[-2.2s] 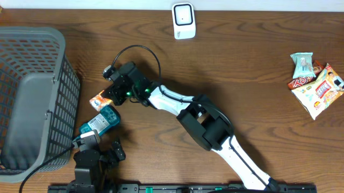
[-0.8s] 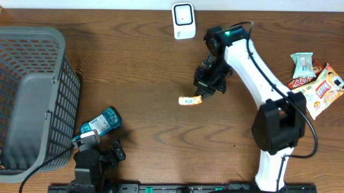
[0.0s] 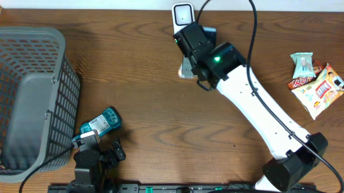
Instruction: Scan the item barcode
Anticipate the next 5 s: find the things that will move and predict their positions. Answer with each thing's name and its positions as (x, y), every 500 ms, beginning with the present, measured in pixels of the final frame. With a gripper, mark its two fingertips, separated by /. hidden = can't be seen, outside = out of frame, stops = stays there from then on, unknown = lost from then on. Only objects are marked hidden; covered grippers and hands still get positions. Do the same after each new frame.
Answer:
small orange packet: (187, 72) hidden (178, 12) (185, 11) (246, 27) hidden hidden (306, 63) stops
robot's right gripper: (199, 60)/(199, 60) (195, 21)/(195, 21) (187, 1)/(187, 1) (190, 7)/(190, 7) (251, 12)/(251, 12) (314, 59)/(319, 60) (274, 26)/(301, 32) (167, 56)/(171, 55) (108, 114)/(112, 96) (116, 123)/(115, 101) (146, 104)/(155, 84)

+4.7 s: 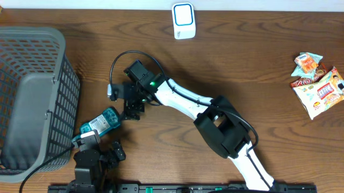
teal mouthwash bottle: (99, 125) (99, 125) (99, 125) (98, 125) (97, 126) (96, 127) (95, 127) (96, 128) (97, 133) (99, 137) (100, 137)
robot's left gripper: (92, 146)/(117, 138) (92, 146)/(117, 138) (83, 122)/(109, 114) (107, 127)/(130, 123) (116, 133)/(141, 128) (121, 129)/(149, 133) (108, 114)/(132, 126) (93, 114)/(116, 125) (97, 117)/(118, 126) (100, 123)/(121, 133) (112, 117)/(130, 126)
robot's right gripper: (122, 117)/(124, 95) (151, 88)/(162, 68) (168, 94)/(184, 75) (172, 94)/(188, 76) (173, 94)/(189, 76) (175, 95)/(191, 77) (176, 95)/(193, 78) (177, 96)/(193, 79) stops

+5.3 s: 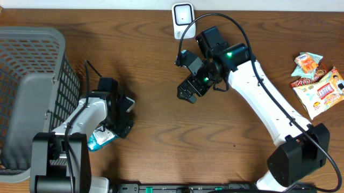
teal mouthwash bottle: (101, 138) (101, 140) (102, 138) (118, 126) (140, 114) (141, 112) (140, 110) (147, 108) (157, 106) (163, 105) (163, 102)
robot's left gripper: (108, 123)/(127, 134) (109, 125)/(123, 135) (109, 124)/(124, 134) (126, 107)/(141, 116) (149, 93)/(165, 108) (148, 80)/(167, 97) (129, 97)/(144, 115) (136, 101)/(149, 118) (158, 95)/(166, 108) (162, 90)/(174, 109) (141, 61)/(162, 86)
robot's right gripper: (179, 96)/(195, 79) (179, 96)/(195, 79) (179, 96)/(195, 79) (180, 96)/(196, 78) (191, 85)/(211, 72) (201, 76)/(223, 69) stops

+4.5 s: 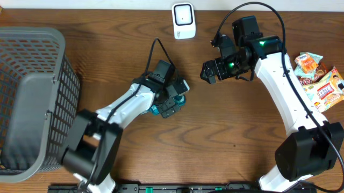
teal mouthwash bottle: (163, 105) (163, 102) (163, 101) (163, 101) (163, 102) (160, 101) (152, 92) (159, 99) (180, 95) (197, 89) (200, 87)
robot's left gripper: (162, 90)/(174, 109) (141, 61)/(162, 86) (38, 50)/(84, 63) (21, 58)/(62, 70) (3, 88)/(49, 92) (2, 110)/(48, 108) (10, 126)/(56, 120) (20, 129)/(64, 123) (20, 129)/(65, 123) (20, 129)/(65, 123) (22, 132)/(66, 126)
robot's right gripper: (202, 76)/(224, 69) (201, 75)/(224, 69) (183, 85)/(203, 75) (149, 91)/(174, 100) (153, 95)/(164, 112) (154, 96)/(163, 106) (141, 94)/(153, 94) (146, 103)/(158, 103) (176, 96)/(189, 94) (184, 90)/(207, 84) (195, 76)/(219, 84)

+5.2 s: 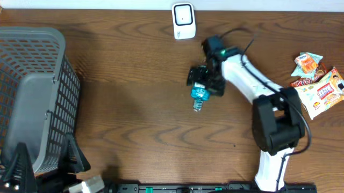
teal mouthwash bottle: (200, 87) (196, 84) (194, 81) (197, 87) (196, 95) (195, 97) (184, 107) (182, 108) (180, 96) (185, 94) (195, 88)
robot's left gripper: (23, 141)/(68, 132) (27, 144)/(71, 134) (27, 144)/(71, 134) (27, 144)/(71, 134) (27, 144)/(71, 134) (27, 144)/(71, 134) (30, 141)/(73, 133) (39, 134)/(78, 129) stops
robot's right gripper: (188, 84)/(209, 93) (190, 88)/(204, 96) (192, 86)/(195, 88) (199, 90)/(202, 90) (192, 105)/(201, 102) (194, 104)/(201, 102) (183, 110)/(188, 108) (184, 110)/(188, 107) (178, 100)/(184, 98) (186, 90)/(192, 89) (194, 78)/(200, 78)

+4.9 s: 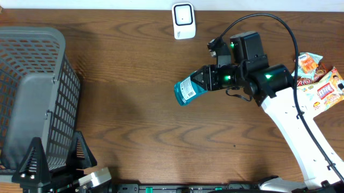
teal mouthwash bottle: (193, 87) (201, 89) (207, 91) (206, 93) (206, 93) (206, 93) (205, 92) (201, 91) (196, 91) (194, 91) (197, 80)
robot's left gripper: (38, 136)/(77, 131) (40, 135)/(78, 131) (47, 133)/(82, 132) (48, 132)/(82, 133) (48, 132)/(82, 133) (48, 132)/(83, 133) (48, 132)/(83, 133) (48, 132)/(83, 133) (70, 123)/(98, 130) (95, 115)/(117, 129) (119, 116)/(135, 135)
robot's right gripper: (193, 78)/(199, 77) (200, 77)/(208, 76) (203, 82)/(211, 81) (203, 86)/(211, 85) (195, 86)/(221, 84) (192, 86)/(217, 85) (199, 83)/(210, 83) (205, 79)/(212, 80) (195, 80)/(200, 80) (195, 78)/(198, 78) (196, 69)/(200, 68)

